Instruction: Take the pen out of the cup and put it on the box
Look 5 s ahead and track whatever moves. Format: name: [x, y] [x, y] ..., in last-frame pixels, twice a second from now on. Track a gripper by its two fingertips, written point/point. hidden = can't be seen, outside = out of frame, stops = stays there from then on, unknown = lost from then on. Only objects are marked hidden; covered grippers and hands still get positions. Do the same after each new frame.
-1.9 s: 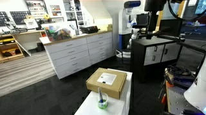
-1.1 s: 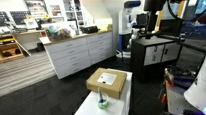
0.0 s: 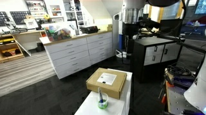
gripper: [126, 51]/[128, 58] [122, 58]/[124, 65] [117, 63]/[119, 71] [112, 67]/[114, 75] [108, 71]/[110, 79] [108, 71]/[110, 79] [105, 70]/[107, 79] [100, 72]/[102, 81] [97, 75]/[98, 84] [96, 77]/[96, 86] [98, 78]/[97, 87]

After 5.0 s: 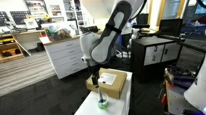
grey marker pen with blue cap: [101, 97] [101, 97] [101, 97] [101, 97] [101, 97] [101, 97] [101, 95] [101, 93] [100, 90] [99, 84] [101, 78]
clear cup with green base: [103, 101] [103, 101] [103, 101] [103, 101] [103, 101] [103, 101] [104, 99] [105, 98] stops
gripper: [98, 78]/[97, 87] [100, 81]/[99, 90] [102, 84]/[100, 92] [101, 85]/[99, 94] [99, 87]/[98, 96] [100, 89]/[99, 96] [99, 91]/[99, 94] [99, 91]/[98, 93] [97, 89]/[97, 91] [96, 82]/[95, 83] [98, 75]/[97, 76]

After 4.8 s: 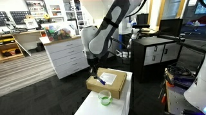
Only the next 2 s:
grey marker pen with blue cap: [99, 79] [105, 76] [108, 77] [110, 78] [112, 80]
gripper: [96, 76]/[96, 78] [102, 74]/[102, 75] [108, 75]/[108, 76] [111, 76]/[109, 79] [109, 73]/[106, 79]

